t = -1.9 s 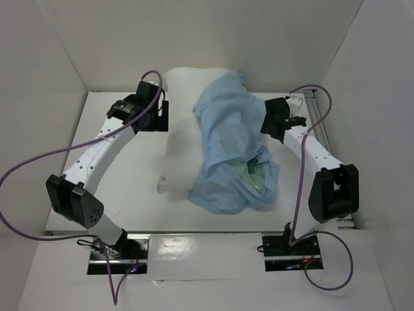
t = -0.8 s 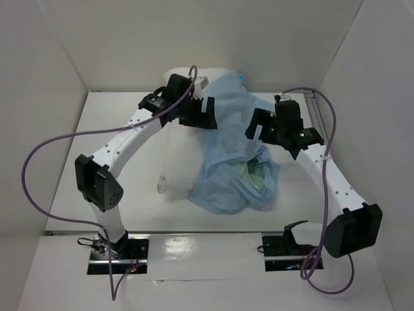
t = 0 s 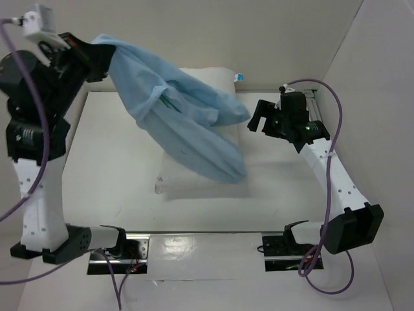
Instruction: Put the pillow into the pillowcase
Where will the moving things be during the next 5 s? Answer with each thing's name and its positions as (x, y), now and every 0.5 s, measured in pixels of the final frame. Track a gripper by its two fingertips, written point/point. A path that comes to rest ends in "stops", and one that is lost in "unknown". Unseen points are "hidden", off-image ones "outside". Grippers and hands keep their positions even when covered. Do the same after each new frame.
white pillow: (201, 132) (200, 132) (196, 130) (231, 132) (262, 133) (263, 134) (267, 137) stops
light blue pillowcase: (177, 110) (160, 143) (157, 142) (167, 125) (139, 140) (136, 148) (136, 147) (136, 147) (133, 136) (147, 115) (164, 154)
robot's left gripper: (116, 45)/(116, 45) (110, 81)/(110, 81) (106, 73)/(106, 73) (104, 71)/(104, 71) (102, 77)/(102, 77) (109, 90)/(109, 90) (108, 89)/(108, 89) (107, 90)/(107, 90) (106, 88)/(106, 88) (87, 69)/(87, 69) (99, 140)/(113, 124)
robot's right gripper: (249, 125)/(270, 131) (224, 150)/(243, 152) (212, 139)/(227, 141) (251, 130)/(251, 130) (287, 141)/(295, 144) (226, 135)/(250, 135) (242, 164)/(260, 164) (171, 170)/(190, 161) (182, 152)/(182, 152) (222, 97)/(222, 97) (224, 142)/(243, 138)

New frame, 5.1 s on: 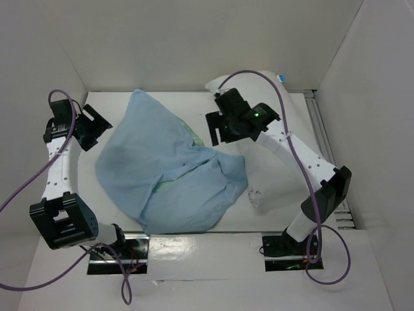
white pillow: (268, 137) (268, 137) (268, 137) (268, 137) (268, 137) (270, 137) (274, 138) (274, 138) (272, 140) (264, 150) (258, 157)
light blue pillowcase: (168, 171) (168, 170) (167, 165) (163, 151) (167, 148) stops
robot's left gripper: (97, 141)/(110, 126) (111, 161)/(126, 148) (120, 149)/(125, 145) (114, 139)/(124, 130) (140, 127)/(157, 123) (138, 148)/(155, 145) (143, 150)/(159, 147) (144, 147)/(160, 144) (142, 148)/(159, 147) (146, 155)/(158, 155) (153, 140)/(153, 140)
robot's right gripper: (213, 142)/(232, 137) (190, 174)/(210, 166) (212, 179)/(228, 175) (203, 155)/(203, 155) (198, 137)/(218, 132) (231, 152)/(253, 149) (242, 156)/(265, 157) (242, 111)/(256, 112) (253, 117)/(253, 117) (252, 130)/(252, 130) (235, 144)/(235, 144)

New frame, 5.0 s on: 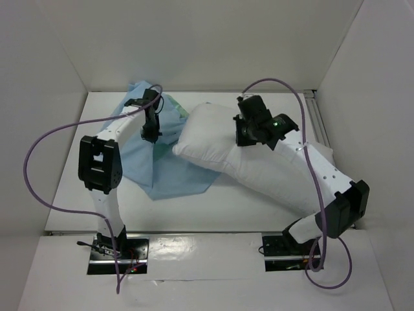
white pillow: (258, 157) (240, 176) (241, 177) (241, 178) (234, 184) (228, 186) (226, 180) (232, 168) stops
light blue pillowcase: (169, 146) (157, 140) (156, 139) (155, 136) (153, 139) (150, 141) (151, 141) (155, 138) stops
robot's left gripper: (153, 142)/(153, 142) (145, 131)/(145, 131) (147, 130)/(147, 130) (144, 125)/(144, 125) (145, 127)/(145, 127) (141, 130)/(141, 130) (140, 136)/(140, 136) (140, 144)/(140, 144) (144, 144)/(144, 144) (144, 146)/(144, 146) (143, 150)/(143, 150)
robot's right gripper: (238, 141)/(238, 141) (212, 176)/(231, 166) (180, 157)/(201, 149) (190, 161)/(190, 161) (179, 173)/(179, 173) (178, 186)/(178, 186) (171, 167)/(171, 167) (189, 132)/(189, 132) (193, 124)/(193, 124) (180, 129)/(202, 127) (156, 173)/(173, 155)

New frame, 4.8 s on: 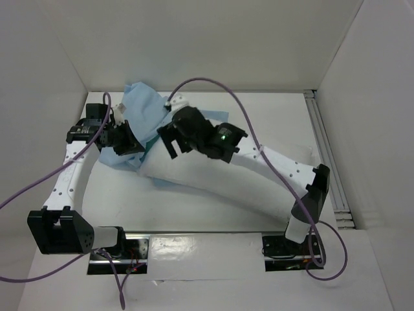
white pillow: (231, 165) (231, 165) (231, 163) (230, 160) (228, 159) (228, 158) (228, 158) (228, 159) (228, 153) (224, 160) (221, 170)
light blue pillowcase: (155, 135) (155, 135) (156, 133) (155, 130) (156, 130) (157, 131) (157, 132) (157, 131) (164, 141) (166, 140) (163, 134)
robot's left gripper: (143, 149)/(143, 149) (140, 149)/(140, 149) (141, 148)/(141, 148) (144, 147)/(144, 147) (155, 155)/(155, 155) (146, 139)/(157, 136) (160, 121)/(174, 120) (171, 120)/(171, 120) (219, 128)/(219, 128) (216, 132)/(226, 134) (157, 108)/(172, 107)
robot's right gripper: (169, 146)/(190, 133) (164, 168)/(164, 167) (171, 145)/(171, 145) (165, 145)/(165, 145) (164, 139)/(164, 139) (177, 119)/(199, 121) (246, 119)/(268, 126) (256, 140)/(276, 147) (245, 135)/(245, 135) (249, 145)/(257, 149) (218, 126)/(243, 122)

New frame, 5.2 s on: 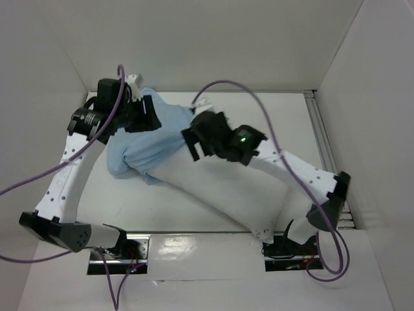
white pillow: (221, 170) (222, 168) (223, 161) (224, 159) (226, 155) (222, 135) (215, 132) (235, 114) (227, 166) (218, 149) (212, 143)
light blue pillowcase: (162, 134) (162, 132) (163, 124) (164, 124) (168, 122) (169, 116) (157, 126) (165, 111) (165, 126) (152, 132) (147, 137)
robot's left gripper: (146, 125)/(161, 124) (142, 177)/(142, 177) (142, 179)/(159, 170) (145, 164)/(158, 155) (157, 148)/(157, 148) (173, 121)/(173, 121) (182, 139)/(182, 139) (197, 96)/(197, 96) (184, 154)/(184, 154) (165, 166)/(173, 166) (136, 149)/(154, 146)
robot's right gripper: (195, 148)/(218, 137) (194, 162)/(194, 162) (199, 139)/(199, 139) (200, 136)/(200, 136) (203, 130)/(203, 130) (211, 93)/(211, 93) (200, 126)/(200, 126) (222, 84)/(222, 84) (199, 142)/(199, 142) (189, 134)/(189, 134) (188, 134)/(188, 134)

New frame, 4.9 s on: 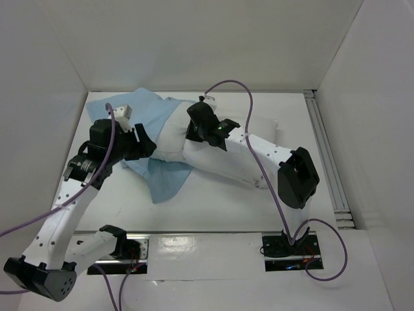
white pillow: (212, 143) (212, 143) (212, 143) (212, 143) (206, 144) (206, 147) (206, 148) (203, 148) (196, 152) (204, 158) (195, 171)
light blue pillowcase: (147, 137) (146, 136) (146, 135) (144, 134) (138, 156) (136, 167) (136, 168) (136, 167) (138, 164) (155, 173) (140, 176)
robot's left gripper: (141, 147)/(157, 145) (136, 158)/(155, 157) (136, 157)/(146, 156) (156, 143)/(156, 143) (194, 135)/(194, 135) (179, 140)/(192, 142) (166, 121)/(181, 120) (166, 126)/(168, 126) (171, 123)/(171, 123) (229, 123)/(229, 123) (217, 125)/(232, 126)
robot's right gripper: (188, 134)/(188, 134) (187, 133)/(187, 133) (186, 133)/(186, 133) (187, 131)/(187, 131) (193, 126)/(193, 126) (192, 124)/(212, 131) (254, 100)/(275, 110) (250, 129)/(267, 138) (248, 137)/(248, 137) (241, 116)/(241, 116) (251, 150)/(259, 154)

